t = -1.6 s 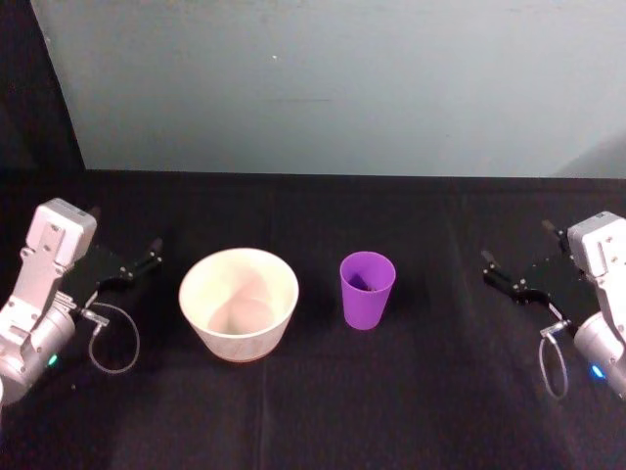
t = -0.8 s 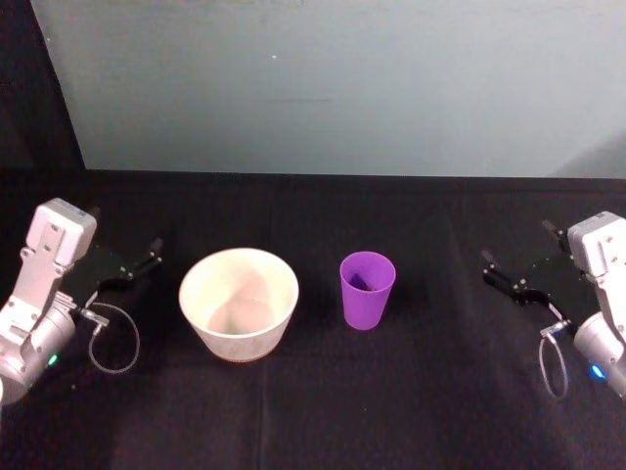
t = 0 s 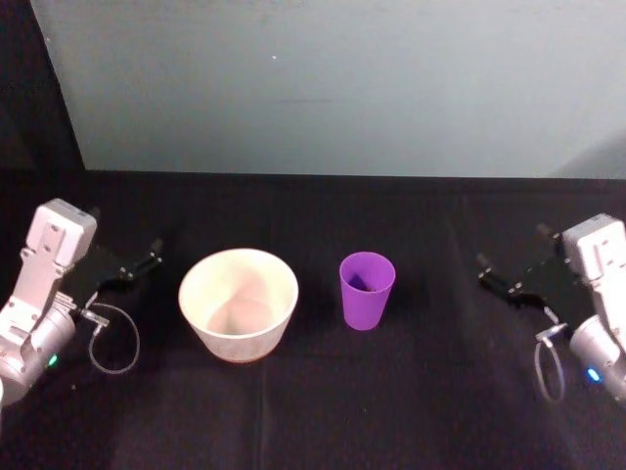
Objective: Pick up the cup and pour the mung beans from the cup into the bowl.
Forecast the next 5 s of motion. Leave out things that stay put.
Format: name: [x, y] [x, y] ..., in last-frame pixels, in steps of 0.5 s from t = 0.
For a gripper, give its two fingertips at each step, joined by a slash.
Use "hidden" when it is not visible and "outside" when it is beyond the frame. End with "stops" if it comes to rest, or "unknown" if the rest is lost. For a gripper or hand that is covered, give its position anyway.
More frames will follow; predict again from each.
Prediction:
purple plastic cup: [367, 290] [367, 290] [367, 290] [367, 290] [367, 290] [366, 289] [368, 274] [372, 248] stops
robot's right gripper: [484, 253]/[540, 224] [408, 300]/[456, 262] [364, 315]/[409, 277] [341, 307]/[386, 271] [334, 295]/[379, 262] [334, 295]/[378, 263] [339, 288]/[372, 265] [345, 246]/[380, 222] stops

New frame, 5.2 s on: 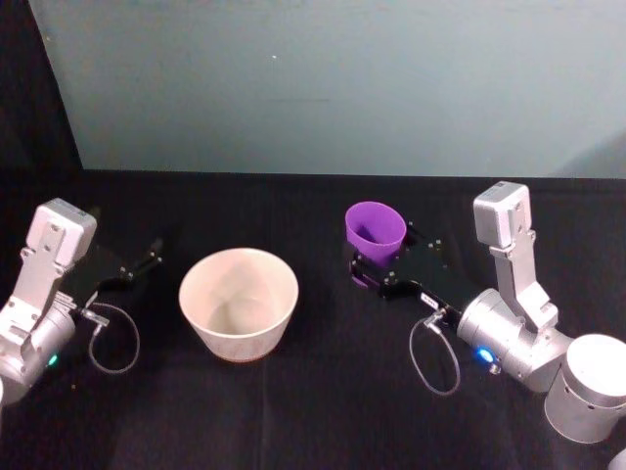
purple plastic cup: [373, 244] [373, 244] [373, 244] [373, 244] [373, 244] [373, 244] [373, 244] [373, 244] [363, 239] [339, 234] [308, 230]
mung beans: hidden hidden hidden hidden hidden hidden hidden hidden [361, 246] [346, 243] [320, 240]
robot's right gripper: [346, 244]/[380, 220] [346, 244]/[380, 220] [346, 244]/[380, 220] [346, 244]/[380, 220] [346, 244]/[380, 220] [346, 244]/[380, 220] [346, 244]/[380, 220] [346, 243]/[380, 220] [341, 244]/[375, 219] [313, 235]/[346, 202] [290, 244]/[317, 203]

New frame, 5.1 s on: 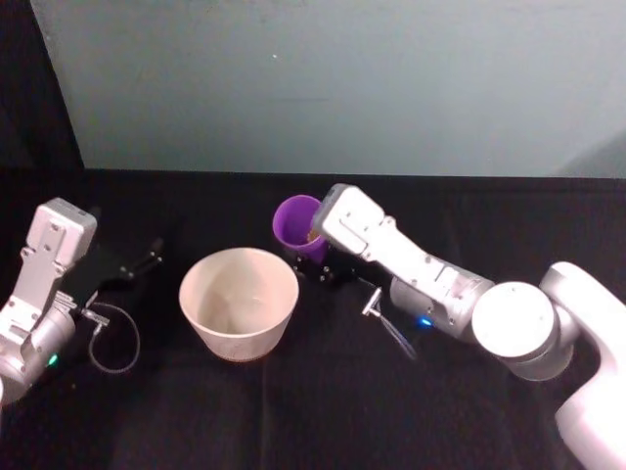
purple plastic cup: [302, 229] [292, 226] [287, 232] [287, 237] [288, 241] [285, 243] [283, 245] [281, 246] [280, 247] [277, 248] [271, 250]
mung beans: [315, 239] hidden hidden hidden hidden hidden hidden hidden hidden hidden [260, 267]
robot's right gripper: [287, 247]/[312, 205] [276, 246]/[295, 201] [273, 256]/[285, 210] [273, 260]/[280, 214] [271, 261]/[275, 215] [269, 265]/[269, 219] [269, 264]/[265, 218] [268, 267]/[262, 222] [270, 267]/[260, 223] [268, 268]/[256, 225] [263, 270]/[249, 228]

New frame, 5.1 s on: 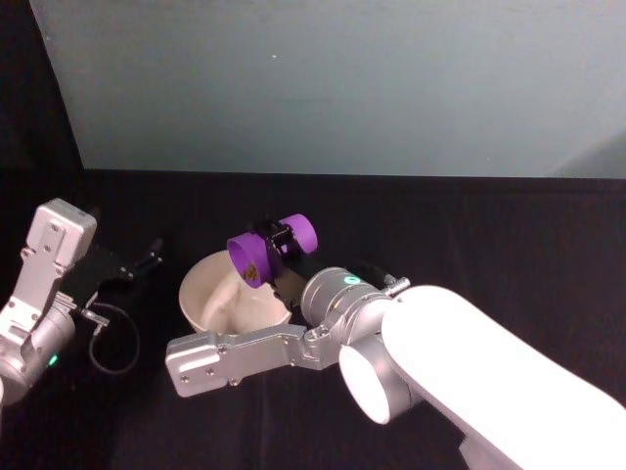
mung beans: [258, 267] [257, 271] [251, 286] [247, 297] [242, 307] [241, 313] stops
robot's right gripper: [262, 271]/[248, 228] [265, 272]/[250, 229] [266, 276]/[249, 235] [267, 275]/[248, 235] [265, 276]/[245, 237] [265, 275]/[243, 237] [269, 272]/[245, 235] [271, 271]/[245, 237] [269, 271]/[240, 238] [261, 265]/[231, 235] [261, 267]/[231, 237]

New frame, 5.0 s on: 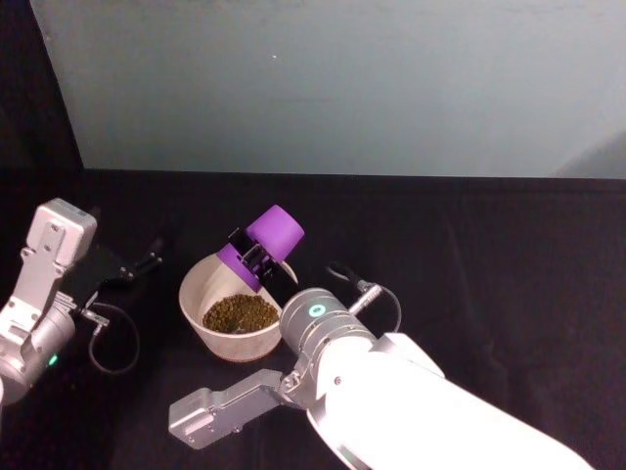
purple plastic cup: [259, 247] [291, 220] [320, 227] [341, 229] [350, 241] [350, 253] [345, 265] [345, 273] stops
robot's right gripper: [261, 267]/[231, 237] [282, 242]/[268, 200] [307, 253]/[316, 207] [322, 247]/[351, 208] [325, 251]/[358, 218] [328, 255]/[363, 232] [323, 259]/[359, 236] [318, 263]/[366, 233] [348, 216]/[404, 189] [415, 206]/[474, 190] [412, 222]/[468, 205]

